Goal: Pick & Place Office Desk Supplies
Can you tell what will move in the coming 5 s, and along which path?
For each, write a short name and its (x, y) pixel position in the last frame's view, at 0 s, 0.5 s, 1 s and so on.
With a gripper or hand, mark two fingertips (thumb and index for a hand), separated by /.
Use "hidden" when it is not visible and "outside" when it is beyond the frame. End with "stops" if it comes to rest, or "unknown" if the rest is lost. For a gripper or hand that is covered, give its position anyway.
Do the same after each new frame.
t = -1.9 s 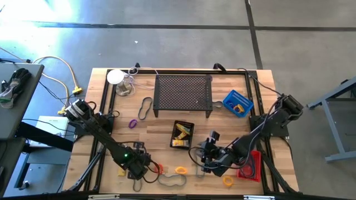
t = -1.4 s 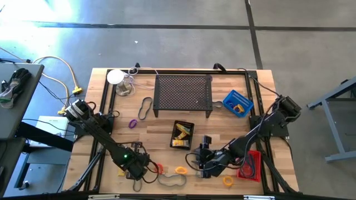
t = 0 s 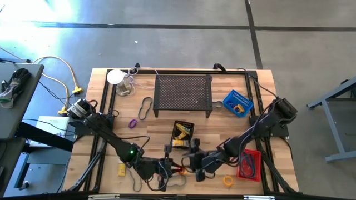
red ring clip: (180, 169) (177, 169) (178, 170) (181, 169) (191, 160) (201, 151) (216, 121) hidden hidden hidden hidden
robot's left gripper: (185, 169)/(184, 169) (185, 168)/(185, 169) (185, 168)/(185, 168) (184, 167)/(184, 169) (184, 165)/(183, 171) (181, 162)/(181, 168) (177, 170)/(176, 176) (175, 174)/(173, 180) (175, 172)/(174, 178) stops
robot's right gripper: (183, 166)/(182, 157) (179, 174)/(176, 165) (178, 172)/(177, 169) (178, 170)/(178, 170) (182, 167)/(182, 166) (197, 152)/(197, 151) (216, 119)/(217, 119) (233, 100)/(233, 99) (240, 103)/(241, 102) (238, 104)/(243, 101) (232, 107)/(237, 102)

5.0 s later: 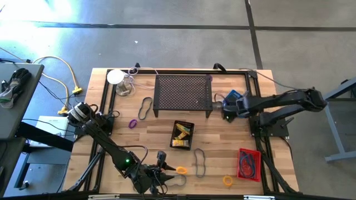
human hand: outside outside outside outside outside outside outside outside (271, 9)/(273, 13) (208, 9)/(210, 12) (147, 13)/(150, 17)
robot's right gripper: (232, 107)/(237, 102) (220, 171)/(219, 164) (222, 170)/(222, 164) (222, 180)/(222, 174) (226, 182)/(226, 178) (223, 182)/(222, 178) (212, 178)/(211, 177) (229, 168)/(229, 168) (225, 172)/(225, 172) (224, 175)/(225, 171) (227, 180)/(226, 172)

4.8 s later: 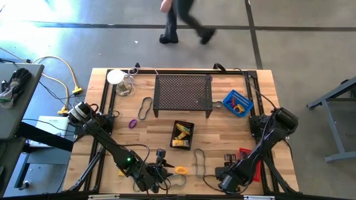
human hand: (161, 8)/(163, 12) (126, 21)/(130, 23) (87, 34)/(93, 36) (48, 48)/(54, 48) outside outside outside outside outside outside outside
robot's right gripper: (228, 179)/(228, 171) (227, 179)/(225, 171) (226, 177)/(224, 170) (225, 177)/(224, 172) (223, 174)/(223, 173) (216, 154)/(216, 154) (223, 128)/(223, 128) (235, 101)/(236, 101) (240, 97)/(241, 96) (241, 96)/(245, 94) (226, 105)/(229, 103)

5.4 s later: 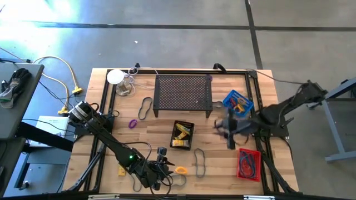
robot's right gripper: (212, 132)/(212, 128) (203, 149)/(202, 145) (202, 151)/(201, 147) (201, 153)/(201, 150) (200, 150)/(199, 147) (200, 153)/(199, 150) (200, 147)/(199, 145) (200, 149)/(200, 143) (200, 148)/(200, 144) (198, 146)/(198, 146) (206, 165)/(206, 165)

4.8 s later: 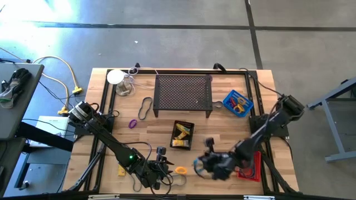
gray rubber band: (198, 165) (214, 166) (229, 167) (245, 168) (250, 166) (250, 166) (247, 168) hidden hidden hidden hidden
robot's right gripper: (199, 158)/(199, 158) (223, 176)/(223, 176) (246, 160)/(246, 160) (257, 155)/(257, 155) (264, 154)/(264, 154) (257, 152)/(257, 152) (253, 163)/(253, 163) (252, 156)/(252, 156) (247, 156)/(251, 153) (249, 157)/(254, 153) (244, 152)/(249, 148)

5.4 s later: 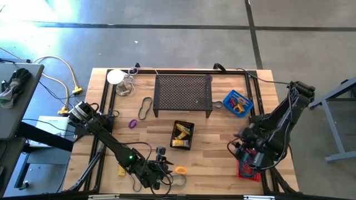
robot's left gripper: (173, 165)/(172, 171) (173, 165)/(172, 171) (173, 165)/(172, 171) (173, 165)/(172, 171) (167, 165)/(166, 171) (147, 157)/(147, 163) (154, 163)/(153, 168) (159, 162)/(157, 167) stops
robot's right gripper: (229, 140)/(233, 134) (219, 134)/(222, 128) (212, 137)/(216, 131) (207, 142)/(210, 135) (206, 143)/(209, 136) (197, 152)/(199, 145) (193, 161)/(193, 153) stops

